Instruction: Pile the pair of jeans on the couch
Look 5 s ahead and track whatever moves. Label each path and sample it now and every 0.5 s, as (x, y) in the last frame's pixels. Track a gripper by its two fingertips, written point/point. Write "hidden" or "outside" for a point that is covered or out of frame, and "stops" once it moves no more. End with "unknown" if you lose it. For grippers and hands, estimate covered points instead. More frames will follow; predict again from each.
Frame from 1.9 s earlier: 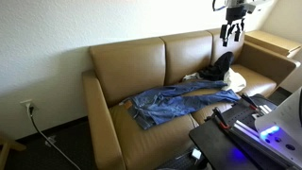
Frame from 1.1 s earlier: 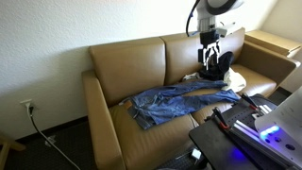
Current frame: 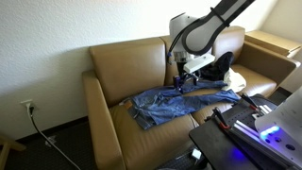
blue jeans: (172, 102) (172, 102) (172, 102) (172, 102) (172, 102) (172, 102) (172, 102) (172, 102) (172, 101) (171, 100) (168, 95)
gripper: (194, 85)/(182, 92) (187, 97)/(174, 99) (185, 98)/(172, 100) (173, 102)/(161, 99) (168, 99)/(158, 94) (165, 102)/(157, 96) (164, 101)/(157, 95) (161, 99)/(158, 96) (160, 98)/(159, 97) (159, 90)/(158, 88) (158, 76)/(157, 75)

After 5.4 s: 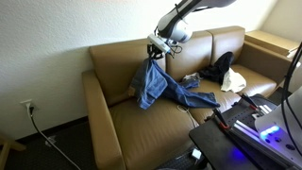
blue jeans: (165, 89) (153, 85) (140, 82) (131, 74) (137, 53) (140, 52) (138, 62) (142, 67) (146, 74) (145, 80) (141, 74)
gripper: (150, 61)/(148, 59) (141, 42)/(139, 40) (135, 48)/(133, 46) (128, 34)/(125, 30) (140, 9)/(139, 5) (139, 13)/(137, 9) (138, 10)/(136, 5) (143, 13)/(141, 8) (144, 33)/(142, 30) (149, 47)/(147, 45) (144, 43)/(143, 42)

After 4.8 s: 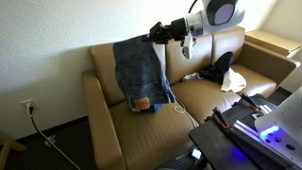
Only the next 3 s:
blue jeans: (141, 74) (142, 73) (150, 73) (154, 76) (159, 81) (159, 87) (153, 95)
gripper: (145, 42)/(143, 41) (145, 43)/(143, 41) (157, 40)/(155, 39) (159, 48)/(158, 48) (169, 56)/(168, 56) (163, 67)/(163, 68) (155, 79)/(155, 80)

